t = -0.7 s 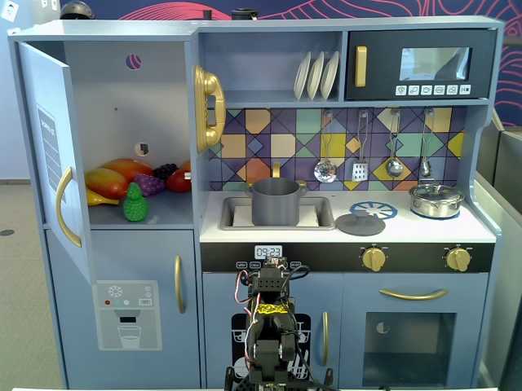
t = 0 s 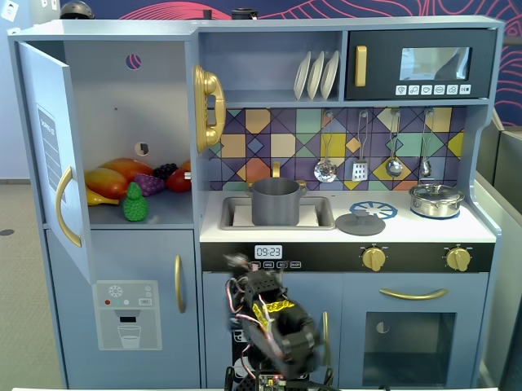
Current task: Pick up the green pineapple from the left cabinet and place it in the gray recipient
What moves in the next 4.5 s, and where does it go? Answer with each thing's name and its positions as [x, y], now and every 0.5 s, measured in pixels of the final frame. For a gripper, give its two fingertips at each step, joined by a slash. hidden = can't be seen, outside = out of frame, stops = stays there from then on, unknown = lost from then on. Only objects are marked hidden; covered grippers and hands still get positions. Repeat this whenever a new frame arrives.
green toy pineapple: [135, 203] [135, 203] [135, 203] [141, 199] [169, 178] [197, 157] [245, 160] [269, 170] [276, 184] [281, 192]
black robot gripper: [231, 264]/[238, 261] [191, 247]/[206, 241] [152, 230]/[175, 221] [126, 212]/[155, 200] [155, 187]/[183, 176] [184, 162]/[210, 152] [234, 159]/[257, 156] [254, 166]/[273, 166] [254, 182]/[269, 180] [254, 191]/[266, 189]

